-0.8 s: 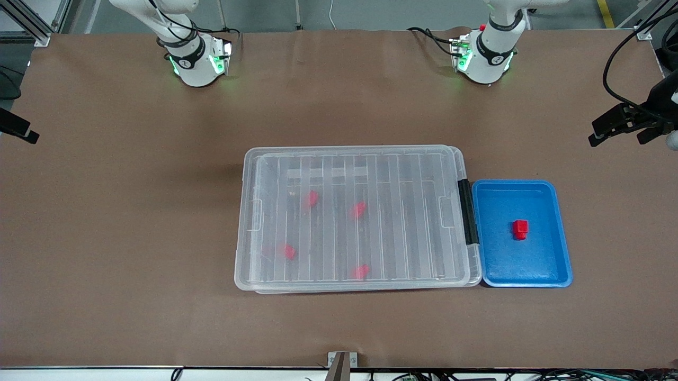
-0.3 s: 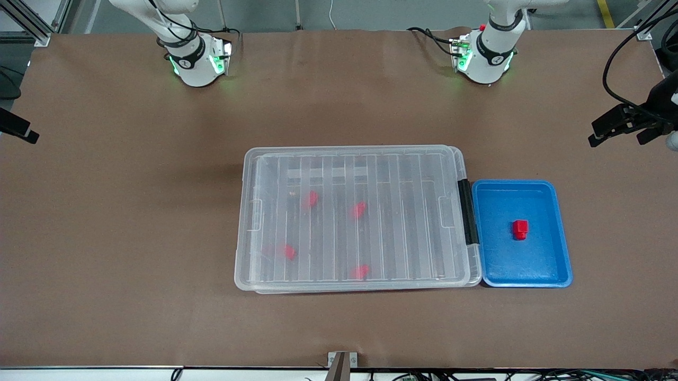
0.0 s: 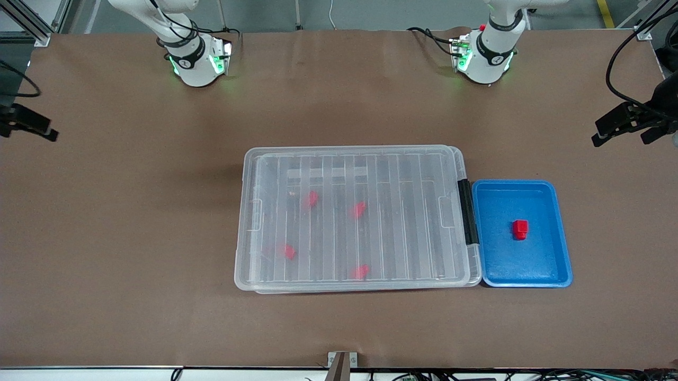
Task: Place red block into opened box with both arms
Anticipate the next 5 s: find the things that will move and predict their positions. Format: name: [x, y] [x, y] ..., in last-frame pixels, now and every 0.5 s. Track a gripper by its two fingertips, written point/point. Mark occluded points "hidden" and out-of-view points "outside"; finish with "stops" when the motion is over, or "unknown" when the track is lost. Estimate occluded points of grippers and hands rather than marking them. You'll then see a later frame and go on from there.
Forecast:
clear plastic box lid: [352, 217] [352, 217] [352, 217] [349, 217] [331, 218] [298, 220] [272, 221] stops
red block: [520, 230] [520, 230] [520, 230] [520, 230] [520, 230] [521, 230] [527, 233] [545, 226] hidden hidden hidden
robot's left gripper: [596, 143]/[640, 141] [585, 152]/[629, 151] [553, 197]/[590, 200] [524, 223]/[555, 224] [512, 230]/[540, 230] [508, 227]/[532, 227] [518, 230]/[529, 230] [537, 222]/[549, 222] [461, 216]/[474, 216] [416, 225]/[427, 224] [397, 227]/[407, 227]
robot's right gripper: [14, 134]/[58, 138] [169, 199]/[207, 196] [221, 222]/[255, 220] [214, 230]/[247, 227] [194, 238]/[227, 234] [154, 242]/[188, 236] [131, 245]/[165, 239] [108, 239]/[146, 238] [22, 156]/[65, 163] [4, 122]/[47, 129] outside/[37, 131]

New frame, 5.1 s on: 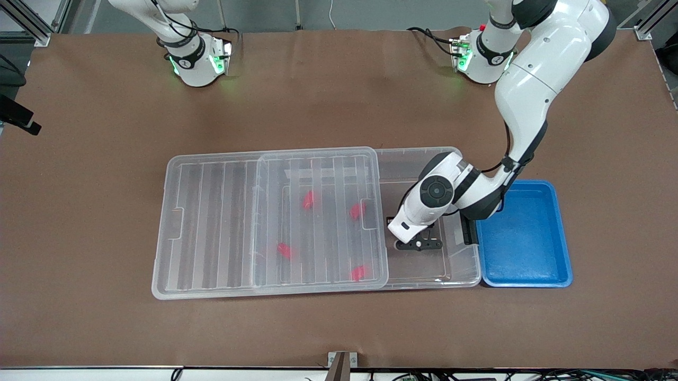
clear plastic box lid: [271, 221] [271, 221] [271, 221] [271, 221] [271, 221] [273, 221] [283, 220] [293, 219] [317, 218] [339, 217] [345, 217]
robot's left gripper: [397, 228]/[408, 228] [399, 229]/[409, 229] [403, 227]/[431, 228] [417, 208]/[451, 210] [503, 200]/[544, 201] [569, 183]/[617, 184] [583, 164]/[630, 164] [573, 149]/[616, 149] stops
robot's right gripper: outside/[37, 131] outside/[37, 131] outside/[37, 131] outside/[37, 131] [23, 160]/[63, 161] [123, 224]/[130, 221] [160, 230]/[160, 230] [176, 226]/[177, 226] [204, 221]/[205, 221] [234, 219]/[234, 219] [230, 221]/[234, 220]

